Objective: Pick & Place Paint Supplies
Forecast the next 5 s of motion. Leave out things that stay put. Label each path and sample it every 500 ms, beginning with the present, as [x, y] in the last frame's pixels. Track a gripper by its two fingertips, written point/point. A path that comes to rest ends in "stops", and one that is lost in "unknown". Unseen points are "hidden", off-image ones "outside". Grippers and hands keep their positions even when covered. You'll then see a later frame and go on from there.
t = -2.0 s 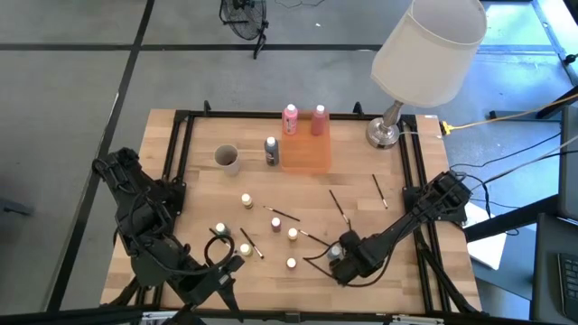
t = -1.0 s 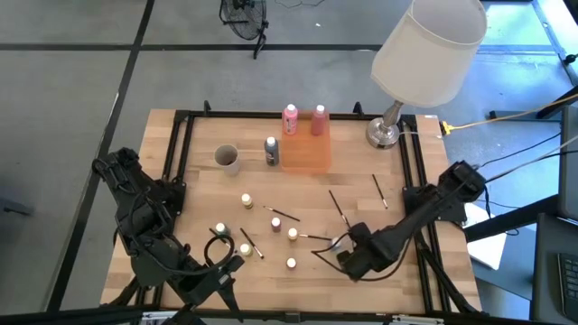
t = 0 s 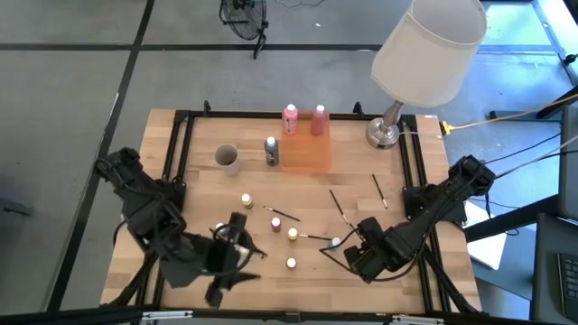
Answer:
black-handled paintbrush: [361, 237] [361, 241] [358, 241] [352, 238] [343, 231] [335, 226] [322, 219] [316, 216] [313, 213] stops
robot's left gripper: [266, 255]/[261, 275] [278, 236]/[272, 251] [302, 223]/[297, 238] [304, 217]/[299, 230] [306, 205]/[302, 218] [309, 210]/[304, 221] [316, 212]/[311, 223] [317, 211]/[313, 222] [318, 211]/[314, 222] [319, 212]/[315, 223] [324, 211]/[320, 222]
robot's right gripper: [369, 249]/[369, 249] [366, 248]/[366, 248] [363, 246]/[363, 246] [355, 242]/[355, 242] [342, 233]/[342, 233] [335, 227]/[335, 227] [331, 222]/[331, 222] [328, 220]/[328, 220] [324, 219]/[324, 219] stops

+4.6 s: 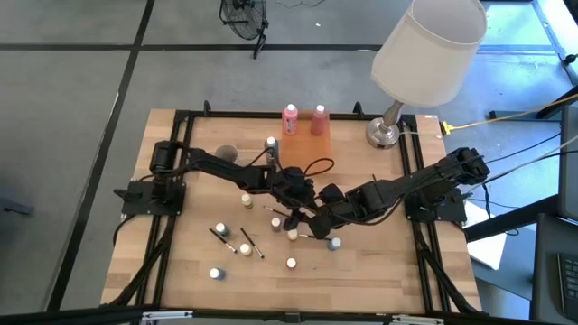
black-handled paintbrush: [312, 211] [312, 210] [312, 210] [312, 210] [312, 209] [312, 209] [312, 209] hidden [318, 209] [300, 188] [258, 161]
robot's left gripper: [321, 212]/[317, 223] [324, 211]/[320, 222] [324, 211]/[320, 222] [326, 208]/[322, 219] [326, 210]/[322, 221] [326, 214]/[324, 220] [324, 217]/[324, 217] [324, 216]/[324, 216] [323, 205]/[323, 205] [302, 186]/[302, 187] [256, 152]/[256, 152]
robot's right gripper: [323, 218]/[323, 218] [323, 217]/[323, 217] [323, 216]/[323, 216] [322, 216]/[322, 216] [322, 216]/[322, 216] [322, 216]/[322, 216] [322, 215]/[322, 215] [311, 201]/[311, 201] [308, 219]/[308, 218] [326, 267]/[325, 265] [330, 277]/[329, 275]

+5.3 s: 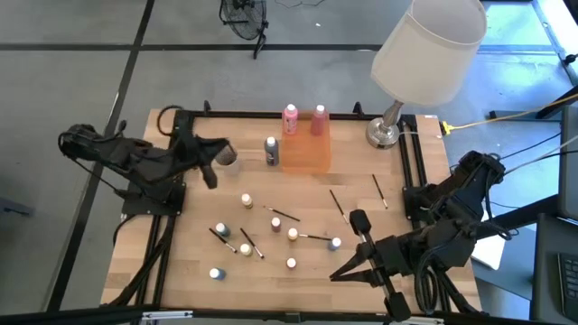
black-handled paintbrush: [227, 146] [204, 144] [206, 154] [208, 155] [210, 158] [211, 158] [219, 154] [228, 143] [222, 145] [221, 149] [224, 154]
robot's left gripper: [227, 140]/[228, 140] [204, 140]/[204, 140] [201, 150]/[201, 150] [202, 152]/[202, 152] [201, 150]/[201, 150] [202, 149]/[202, 149] [214, 153]/[215, 153] [226, 134]/[226, 134] [216, 137]/[216, 137] [220, 141]/[220, 141] [224, 144]/[224, 145]
robot's right gripper: [330, 279]/[330, 277] [319, 262]/[318, 260] [314, 230]/[313, 228] [299, 211]/[299, 209] [292, 201]/[292, 199] [290, 196]/[290, 196] [290, 197]/[290, 197] [297, 219]/[296, 219] [299, 224]/[299, 224] stops

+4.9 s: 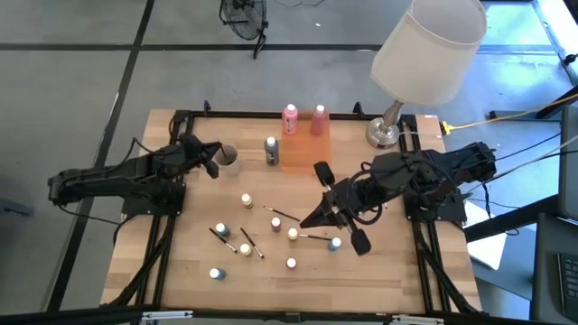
robot's left gripper: [222, 143]/[222, 144] [230, 150]/[231, 150] [229, 148]/[232, 152] [225, 140]/[229, 146] [220, 143]/[218, 151] [220, 148]/[215, 156] [225, 156]/[220, 165] [231, 157]/[227, 166] [245, 176]/[242, 183] [241, 194]/[236, 201] [235, 207]/[228, 214]
robot's right gripper: [300, 227]/[300, 227] [302, 231]/[302, 231] [304, 236]/[304, 236] [305, 238]/[305, 238] [319, 256]/[318, 254] [311, 239]/[310, 235] [310, 241]/[305, 222] [342, 233]/[346, 217] [342, 244]/[347, 228] [339, 250]/[345, 235] [335, 245]/[347, 235]

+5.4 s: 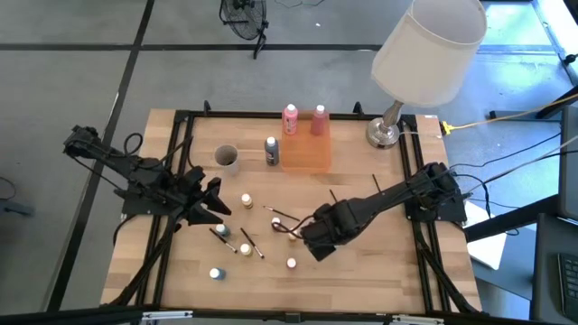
robot's left gripper: [231, 214]/[223, 222] [228, 219]/[220, 226] [225, 224]/[216, 232] [225, 224]/[216, 232] [225, 224]/[216, 232] [225, 224]/[216, 232] [225, 224]/[216, 232] [225, 224]/[216, 232] [224, 226]/[214, 234] [215, 237]/[204, 244] [212, 239]/[200, 246]
robot's right gripper: [330, 244]/[342, 236] [331, 246]/[343, 237] [333, 249]/[345, 240] [330, 247]/[341, 238] [331, 247]/[340, 239] [333, 248]/[340, 242] [332, 248]/[338, 243] [332, 247]/[337, 242] [308, 232]/[314, 227] [293, 183]/[299, 179] [300, 155]/[306, 152]

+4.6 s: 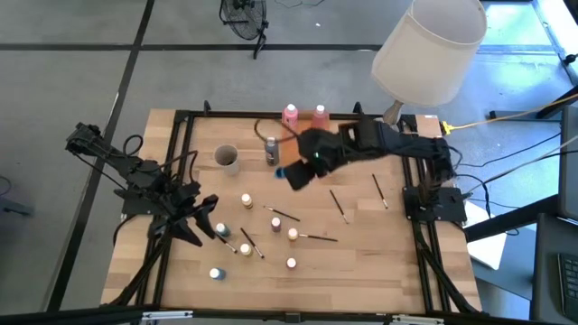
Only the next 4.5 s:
small blue paint bottle: [283, 172] hidden hidden hidden [319, 156] [321, 161] stops
robot's left gripper: [213, 239]/[202, 246] [213, 235]/[201, 242] [213, 216]/[202, 224] [216, 213]/[206, 221] stops
robot's right gripper: [292, 174]/[299, 171] [304, 154]/[311, 151] [309, 151]/[315, 147] [315, 148]/[321, 144] [321, 155]/[327, 151] [322, 161]/[327, 157] stops

